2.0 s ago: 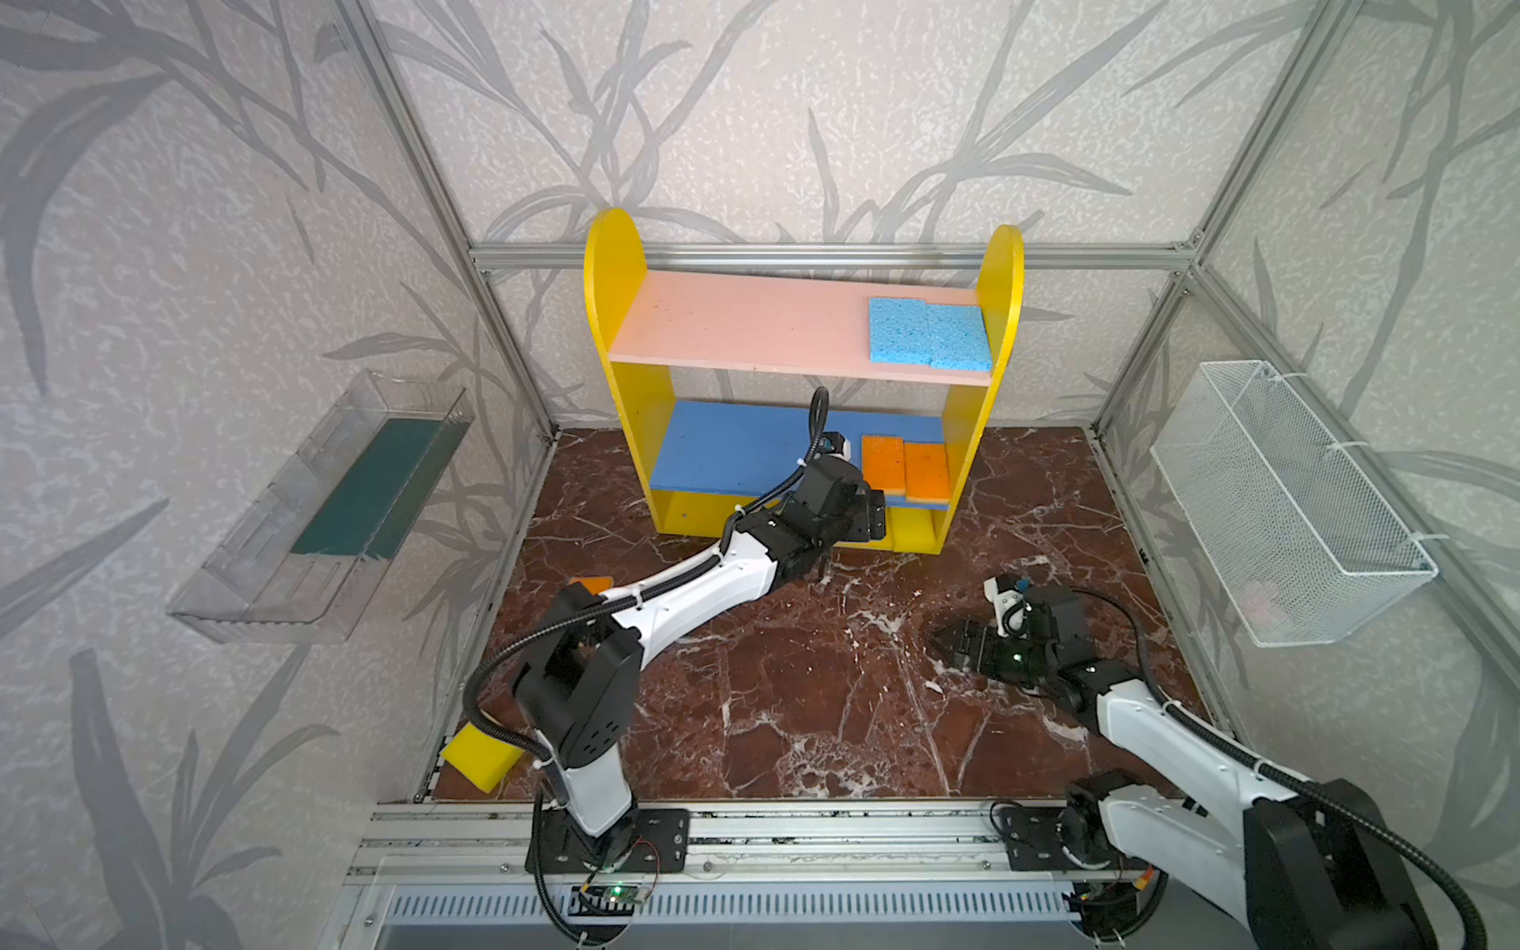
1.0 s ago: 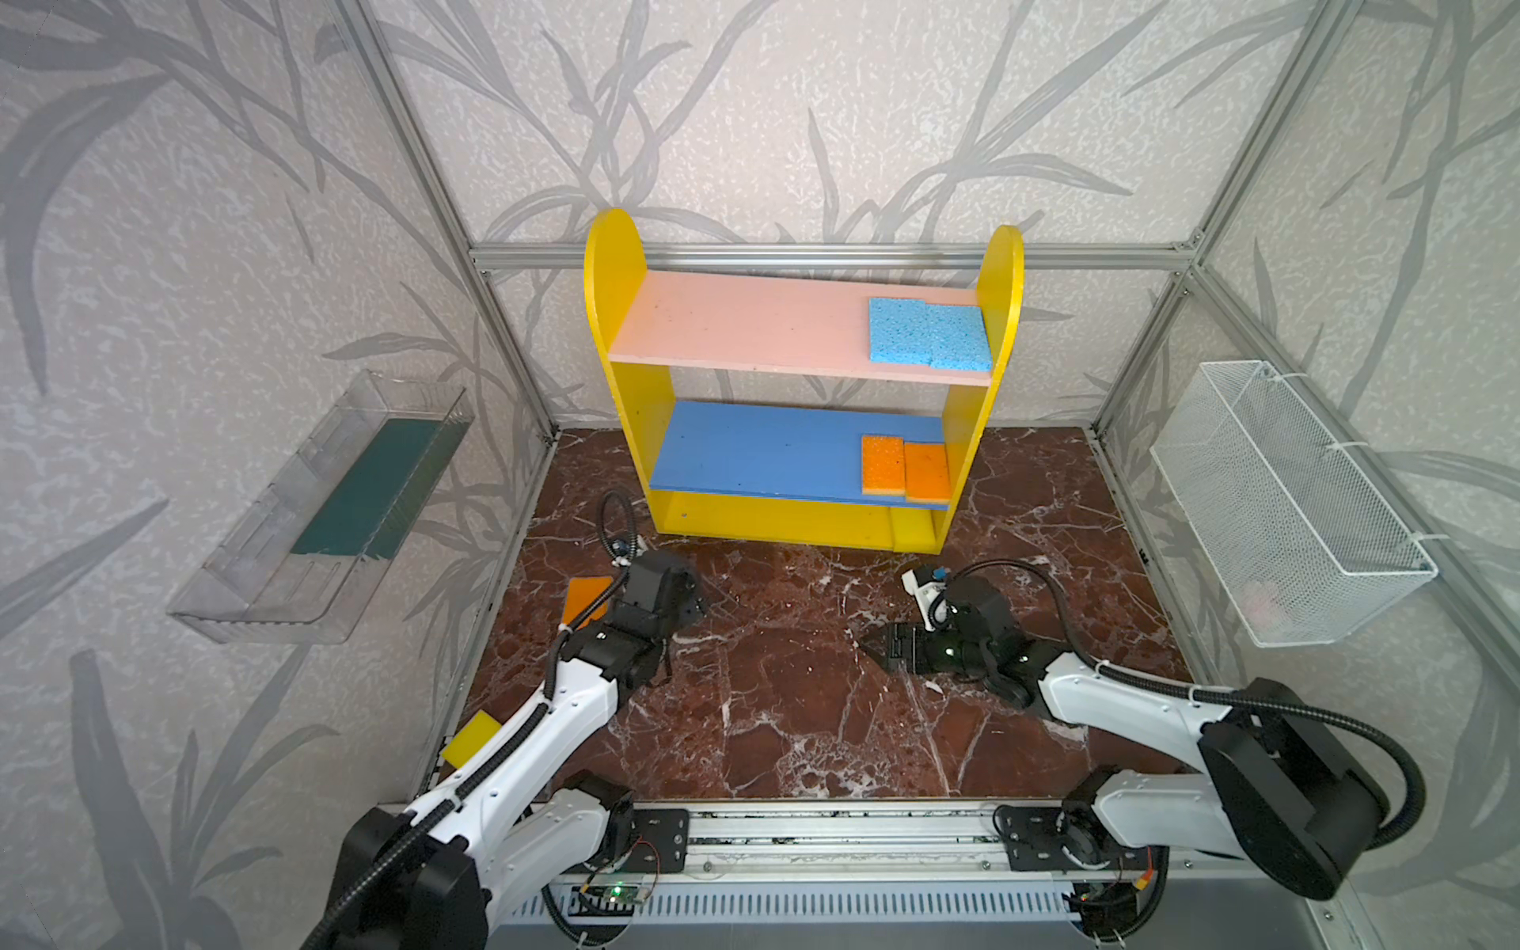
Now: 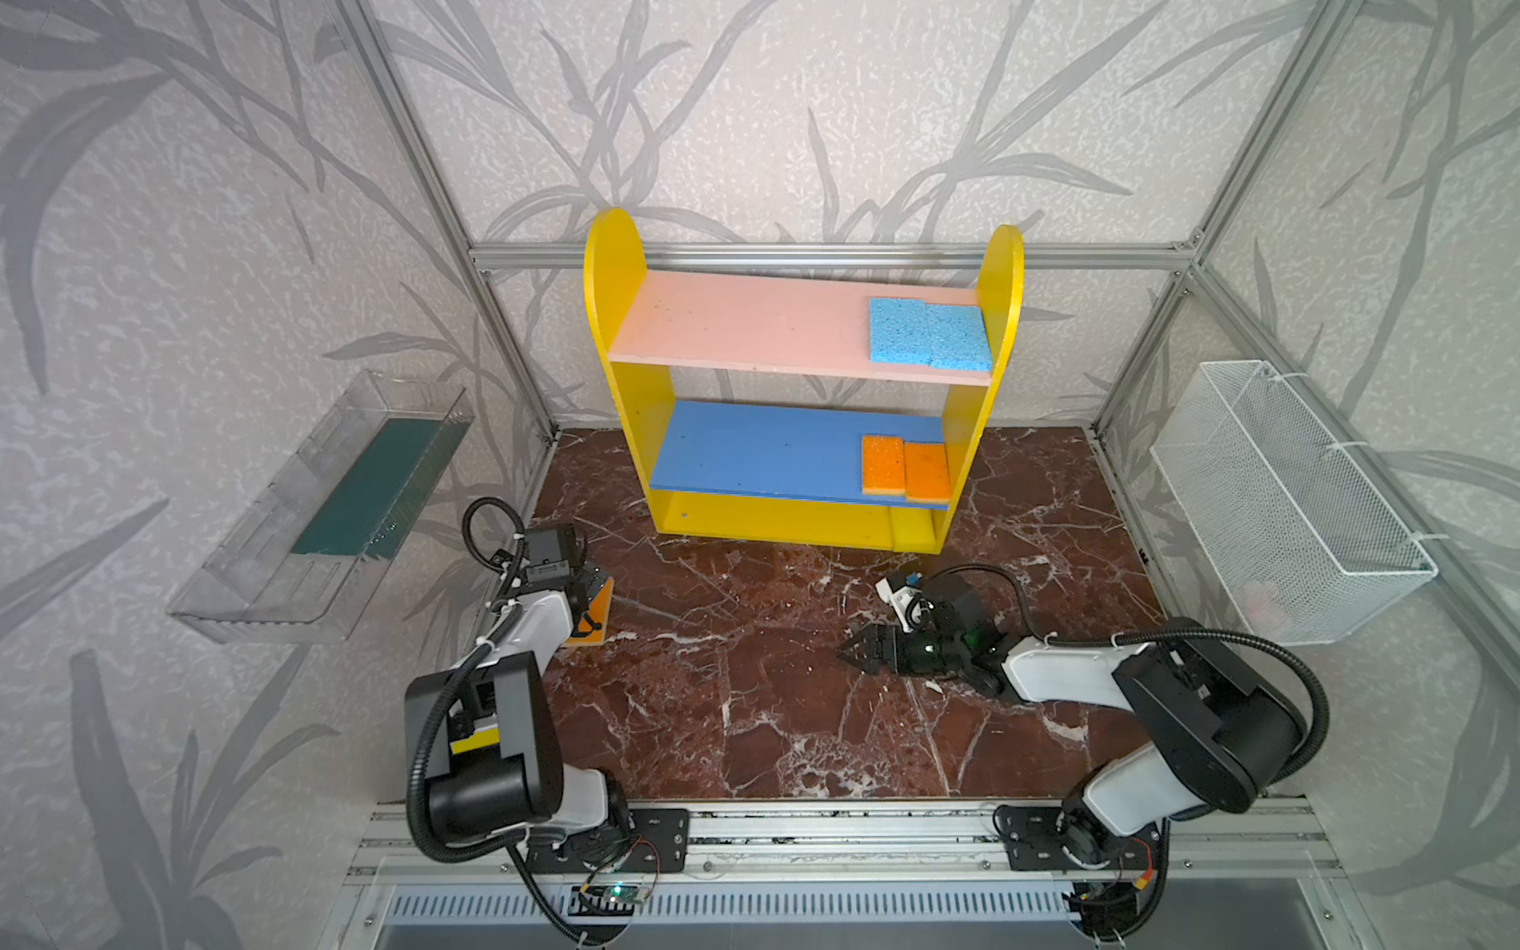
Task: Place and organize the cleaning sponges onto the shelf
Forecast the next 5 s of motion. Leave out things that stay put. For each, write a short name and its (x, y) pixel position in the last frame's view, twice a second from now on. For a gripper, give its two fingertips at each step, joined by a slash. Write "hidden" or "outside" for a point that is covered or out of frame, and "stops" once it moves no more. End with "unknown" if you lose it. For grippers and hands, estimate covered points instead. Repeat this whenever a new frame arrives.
orange sponge: (589, 613) (596, 606) (639, 613) (706, 624) (735, 625) hidden hidden hidden hidden hidden hidden
robot's left gripper: (549, 625)/(581, 579) (567, 618)/(597, 577) (602, 607)/(634, 575) (684, 620)/(721, 598) (712, 605)/(752, 586) (715, 629)/(767, 623) (714, 640)/(769, 637) (718, 644)/(768, 641) (724, 644)/(765, 640) (731, 610)/(772, 607) (766, 541)/(807, 542)
robot's right gripper: (837, 652)/(869, 655) (839, 649)/(871, 654) (840, 649)/(872, 653) (847, 642)/(879, 647) (856, 638)/(888, 643) stops

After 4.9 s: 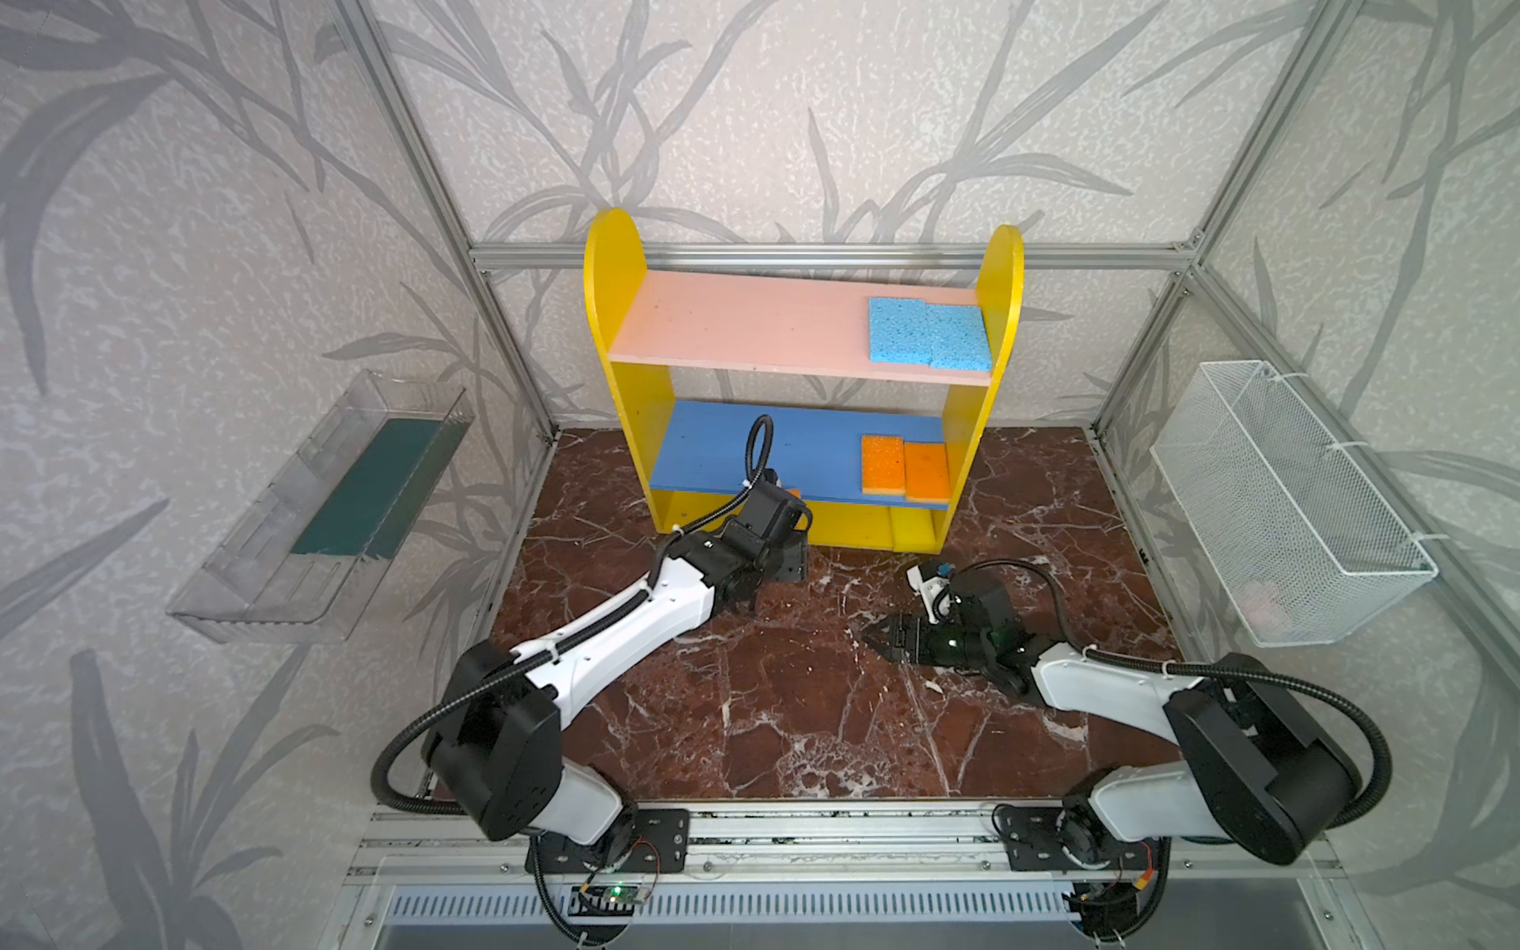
robot's left gripper: (759, 548)/(800, 549) (788, 502)/(828, 504) (804, 486)/(842, 488) (815, 450)/(853, 451) (815, 462)/(853, 463) (813, 467)/(855, 468) (811, 471)/(855, 471) (816, 476)/(859, 474) (818, 480)/(860, 477) (804, 475)/(846, 472) (810, 462)/(851, 458)

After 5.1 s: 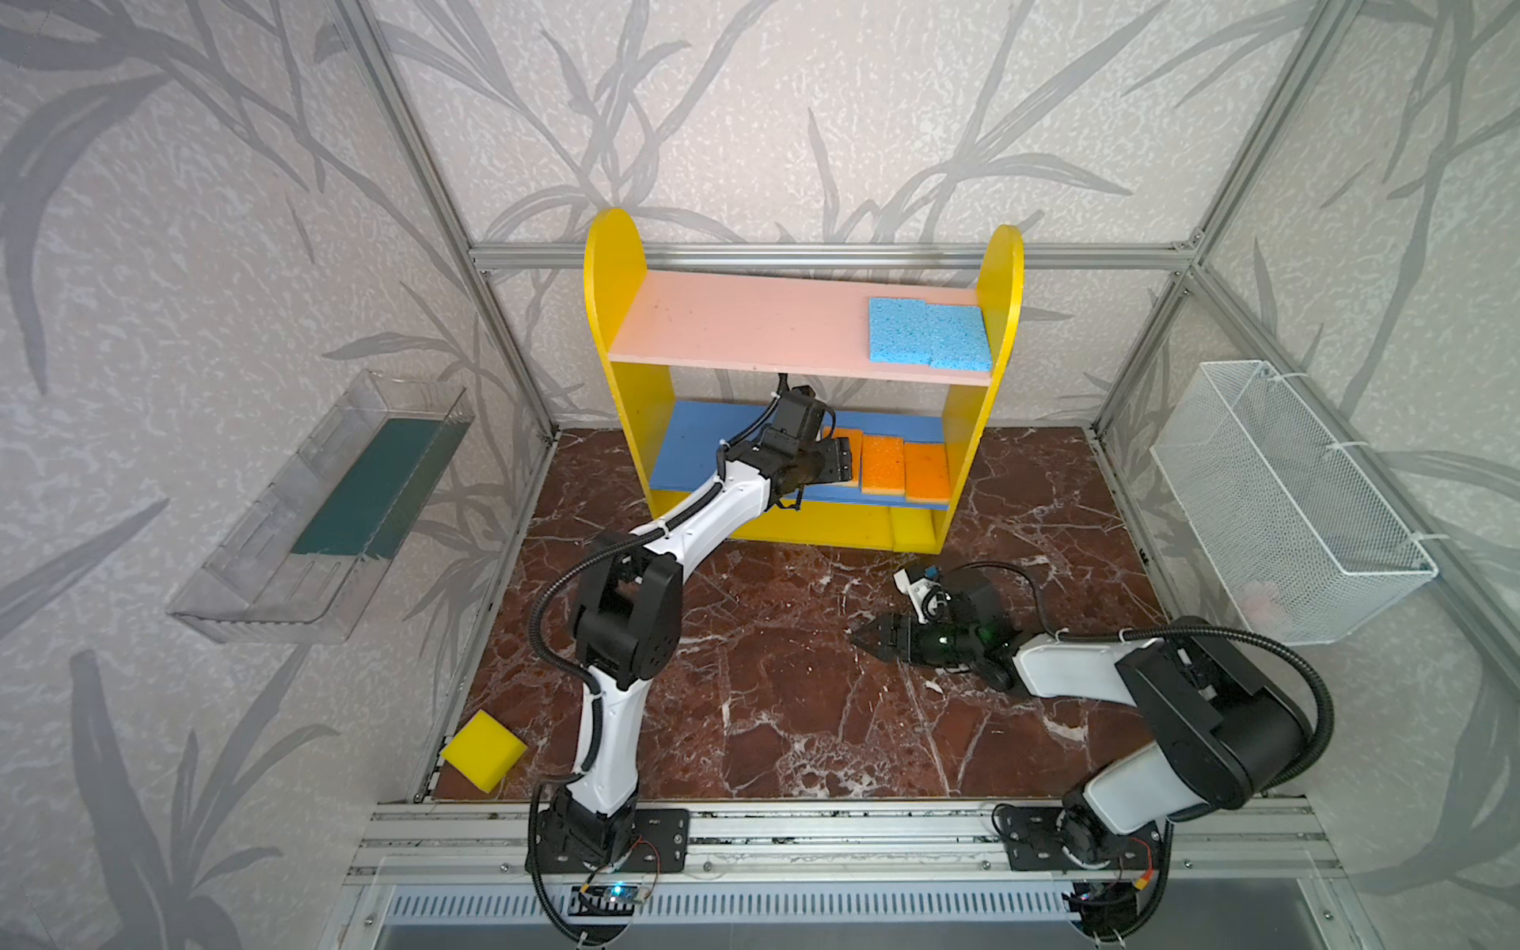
robot's left gripper: (812, 462)/(853, 458) (825, 467)/(866, 464) (812, 475)/(855, 473) (771, 502)/(820, 496) (689, 551)/(749, 533) (582, 639)/(633, 591) (530, 717)/(558, 659) (502, 738)/(517, 682) (503, 771)/(504, 717) (513, 745)/(514, 719) (524, 723)/(524, 715)
robot's right gripper: (851, 639)/(881, 646) (851, 639)/(881, 646) (851, 639)/(881, 646) (851, 639)/(882, 646) (847, 645)/(878, 649) (846, 645)/(879, 647) (842, 640)/(875, 642) (834, 634)/(865, 635) (827, 630)/(858, 626) (825, 624)/(857, 618) (822, 621)/(854, 613)

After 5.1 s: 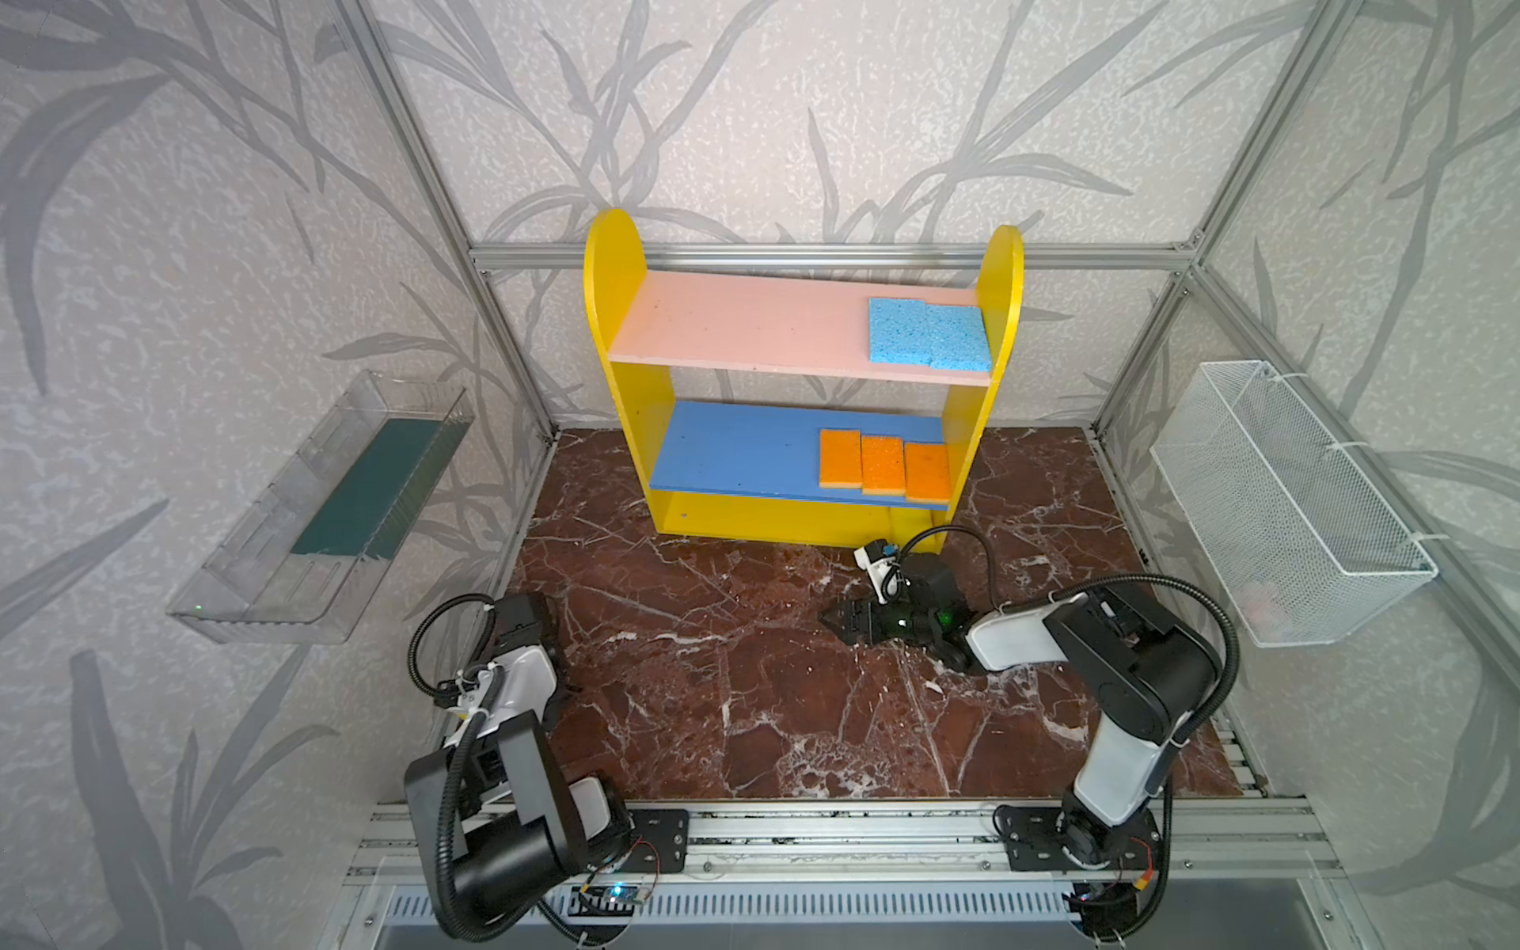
yellow sponge: hidden (572, 639) (726, 599) hidden hidden (843, 603) (843, 603) (842, 603) (841, 603) (843, 580) (847, 552)
robot's left gripper: (530, 713)/(530, 708) (591, 666)/(591, 665) (715, 620)/(716, 620) (824, 628)/(825, 628) (812, 640)/(867, 643) (781, 617)/(798, 613) (794, 616)/(815, 609) (816, 612)/(823, 609) (820, 610)/(821, 610) (822, 595)/(822, 594) (830, 566)/(831, 566)
robot's right gripper: (822, 620)/(854, 613) (828, 626)/(861, 620) (876, 645)/(913, 644) (948, 634)/(987, 645) (942, 646)/(980, 658) (940, 645)/(977, 658) (937, 640)/(975, 654) stops

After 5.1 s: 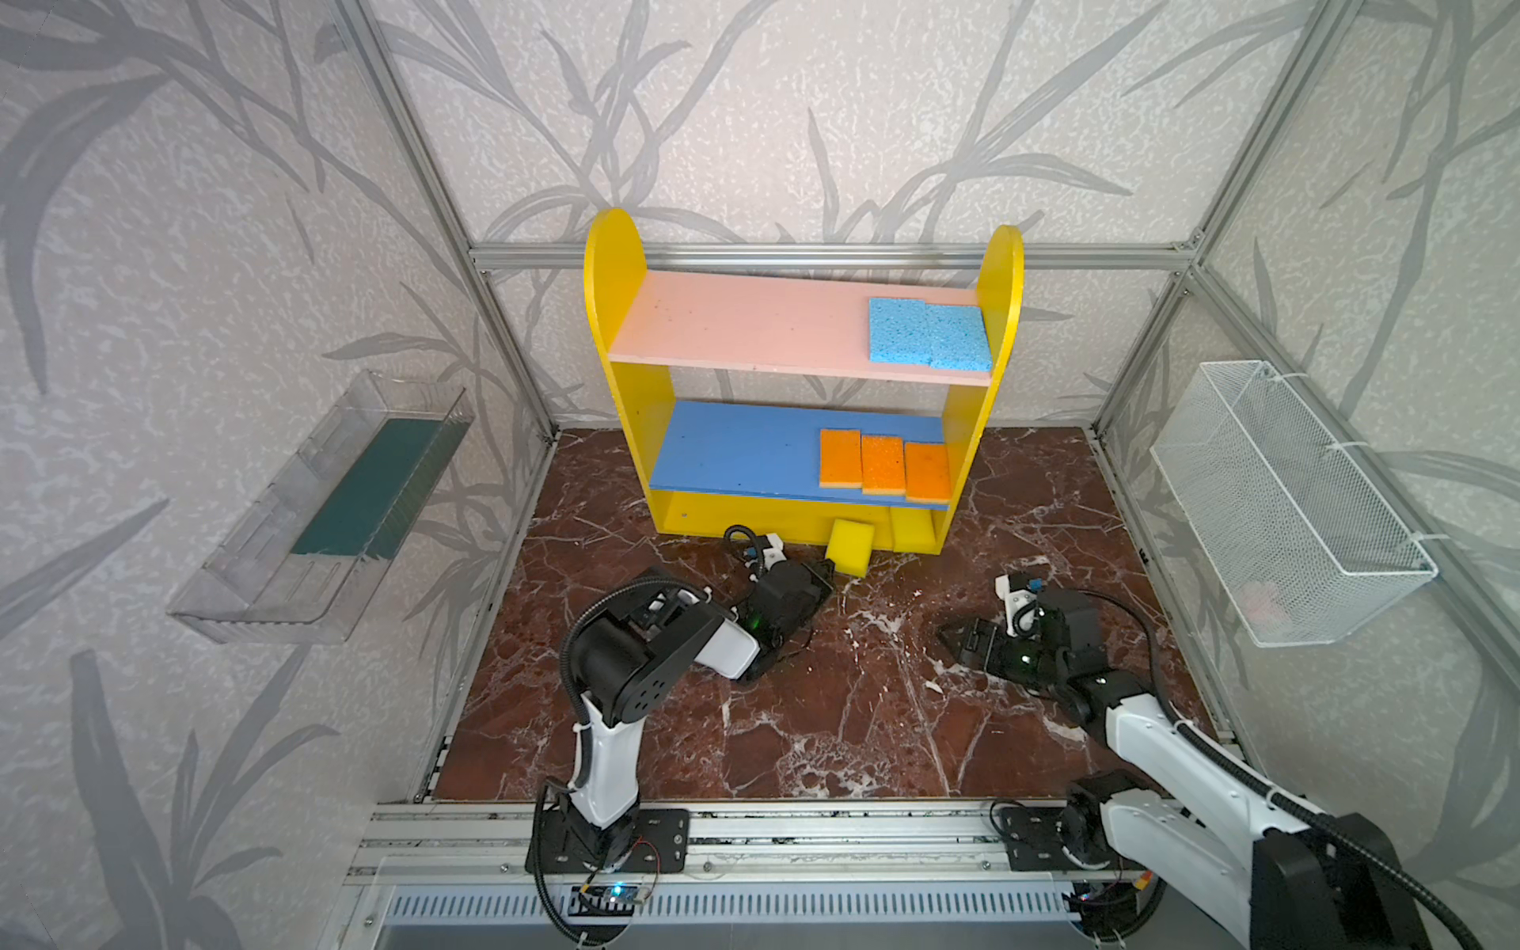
yellow sponge: (848, 546) (855, 525) (857, 527) (868, 522) stops
robot's left gripper: (831, 564)/(832, 563) (839, 542)/(839, 541) (844, 545)/(845, 545) (853, 543)/(853, 542) (861, 543)/(861, 542) (858, 541)/(858, 541) (855, 542)/(855, 541) (854, 543)/(859, 536) (848, 544)/(863, 524) (841, 546)/(851, 534) (832, 534)/(833, 534)

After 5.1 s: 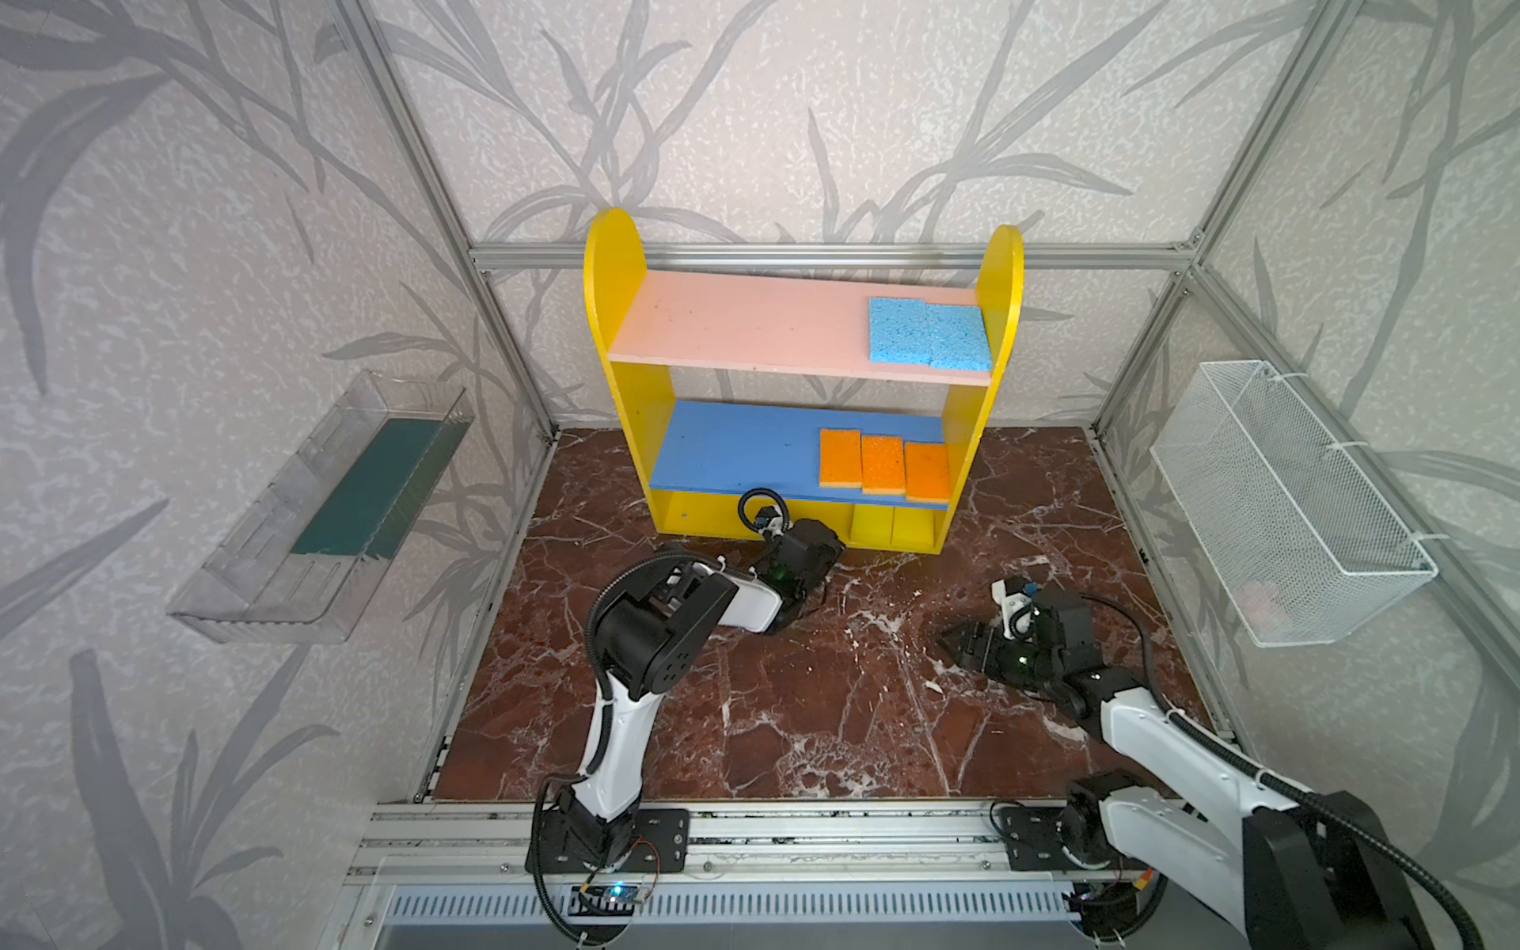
robot's left gripper: (833, 533)/(833, 533) (842, 531)/(842, 531) (853, 535)/(853, 534) (847, 537)/(847, 536) (826, 543)/(827, 542) (790, 555)/(795, 551) (674, 545)/(730, 522) (575, 563)/(631, 535) (574, 561)/(631, 543) (590, 574)/(647, 561) (588, 558)/(646, 546)
robot's right gripper: (938, 638)/(970, 652) (938, 638)/(972, 651) (938, 637)/(972, 651) (939, 636)/(973, 649) (940, 632)/(974, 646) (951, 616)/(989, 627) (957, 572)/(1004, 585) (994, 566)/(1056, 577) (1007, 565)/(1071, 573) (997, 568)/(1062, 572) (987, 540)/(1047, 538)

